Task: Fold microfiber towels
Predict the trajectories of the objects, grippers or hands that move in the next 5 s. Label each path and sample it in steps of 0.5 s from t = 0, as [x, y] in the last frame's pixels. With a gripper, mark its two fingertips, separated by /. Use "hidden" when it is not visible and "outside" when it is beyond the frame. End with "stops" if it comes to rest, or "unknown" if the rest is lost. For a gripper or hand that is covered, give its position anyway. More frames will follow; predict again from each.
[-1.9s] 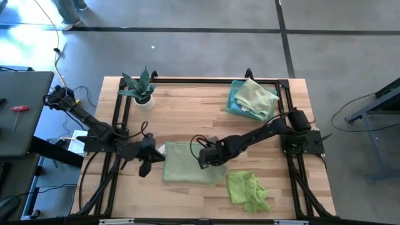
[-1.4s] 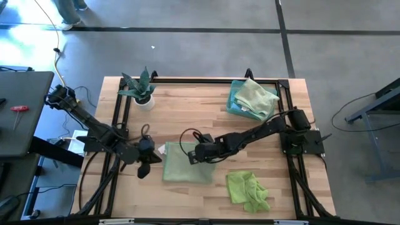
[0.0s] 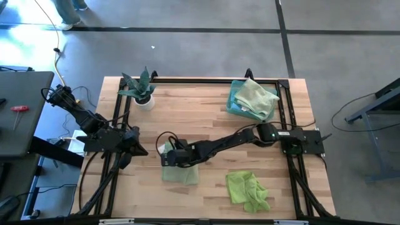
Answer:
robot's left gripper: [148, 155]/[148, 155] [147, 155]/[147, 155] [147, 155]/[147, 155] [147, 155]/[147, 155] [147, 155]/[147, 155] [150, 152]/[150, 152] [158, 154]/[158, 154] [168, 156]/[168, 157] [171, 165]/[172, 165] stops
robot's right gripper: [170, 161]/[172, 161] [168, 161]/[175, 160] [183, 165]/[188, 164] [184, 158]/[189, 156] [169, 172]/[173, 169] [191, 162]/[195, 159] [209, 157]/[212, 152] [203, 158]/[207, 157] [197, 150]/[202, 150] [185, 154]/[190, 153] [185, 157]/[188, 155]

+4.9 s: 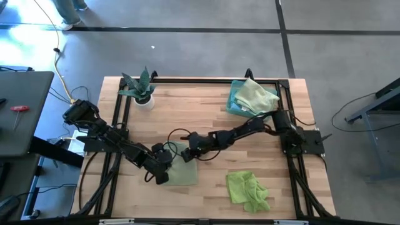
pale green microfiber towel: [179, 164] [191, 146] [202, 128] [212, 110] [238, 81] [242, 79] [242, 88] [241, 97] [242, 98] stops
robot's left gripper: [170, 165]/[170, 165] [171, 159]/[171, 159] [170, 137]/[170, 137] [165, 124]/[165, 124] [164, 115]/[164, 115] [164, 109]/[164, 109] stops
robot's right gripper: [184, 157]/[188, 155] [187, 155]/[187, 155] [198, 134]/[198, 134] [217, 96]/[217, 96] [244, 69]/[244, 69] [253, 66]/[253, 66] [257, 86]/[257, 86] [255, 95]/[255, 95] [245, 69]/[245, 69] [251, 70]/[251, 70] [253, 90]/[253, 90]

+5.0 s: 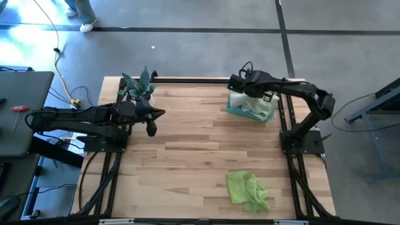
robot's left gripper: [165, 112]/[165, 112] [166, 112]/[166, 113] [166, 112]/[166, 113] [166, 112]/[166, 113] [166, 113]/[166, 113] [166, 115]/[166, 115] [170, 128]/[170, 128] [178, 148]/[177, 154] [187, 167]/[184, 174] [183, 174]/[181, 180] [182, 174]/[180, 180]
robot's right gripper: [253, 90]/[253, 90] [258, 97]/[262, 98] [257, 103]/[265, 104] [259, 100]/[267, 100] [248, 107]/[256, 106] [251, 114]/[260, 114] [234, 162]/[242, 160] [237, 195]/[243, 190] [252, 206]/[259, 200] [249, 204]/[254, 197] [252, 207]/[255, 202]

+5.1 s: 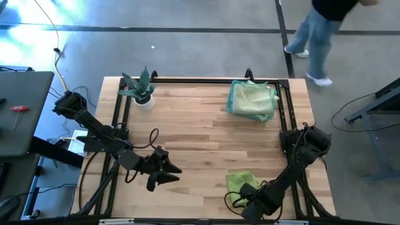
lime green microfiber towel: [246, 191] [246, 192] [245, 193] [239, 194] [238, 196] [236, 198] [233, 199] [234, 198] [233, 196] [230, 186] [214, 153]
robot's left gripper: [182, 173]/[180, 180] [182, 173]/[180, 181] [195, 167]/[193, 177] [227, 181]/[222, 191] [242, 198]/[234, 207] [241, 199]/[234, 208] [236, 204]/[228, 212] [229, 205]/[223, 211] [226, 206]/[226, 206] [220, 189]/[220, 189] [195, 145]/[195, 145]
robot's right gripper: [253, 206]/[255, 202] [253, 206]/[253, 206] [250, 205]/[250, 205] [244, 200]/[244, 200] [245, 206]/[245, 206] [242, 205]/[242, 205] [245, 203]/[245, 203] [251, 196]/[251, 196] [252, 193]/[252, 193] [250, 179]/[250, 179] [231, 148]/[231, 148]

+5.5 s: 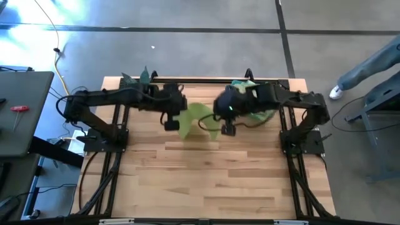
lime green microfiber towel: [198, 119] [198, 123] [198, 128] [195, 147] [194, 154] [194, 150] [193, 148] stops
robot's left gripper: [184, 110]/[184, 110] [176, 94]/[176, 94] [181, 137]/[181, 137] [185, 176]/[185, 176] [182, 171]/[182, 171] [181, 152]/[181, 152] [181, 143]/[181, 143] [180, 140]/[180, 140] [173, 133]/[174, 139] [167, 138]/[168, 144] [172, 146]/[174, 151]
robot's right gripper: [218, 115]/[218, 115] [214, 97]/[214, 97] [220, 134]/[220, 134] [226, 166]/[226, 166] [222, 158]/[222, 158] [217, 141]/[217, 141] [215, 137]/[215, 137] [214, 132]/[213, 131] [215, 131]/[215, 125] [222, 138]/[224, 132] [223, 146]/[226, 146]

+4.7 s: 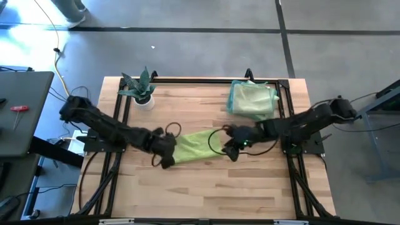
lime green microfiber towel: [193, 147] [193, 147] [193, 147] [193, 147] [192, 149] [189, 151] [185, 153] [177, 156] [173, 159] stops
robot's left gripper: [170, 146]/[171, 151] [170, 146]/[172, 150] [170, 148]/[172, 152] [173, 150]/[174, 154] [173, 153]/[175, 157] [179, 158]/[180, 161] [182, 164]/[183, 166] [166, 157]/[167, 159] [156, 159]/[156, 161] [153, 162]/[153, 164] [153, 162]/[153, 164]
robot's right gripper: [222, 150]/[224, 145] [220, 150]/[224, 150] [219, 153]/[224, 153] [217, 152]/[221, 152] [219, 150]/[219, 150] [211, 147]/[211, 147] [200, 156]/[200, 156] [183, 160]/[183, 160] [165, 163]/[165, 163] [162, 163]/[162, 163] [161, 167]/[163, 166]

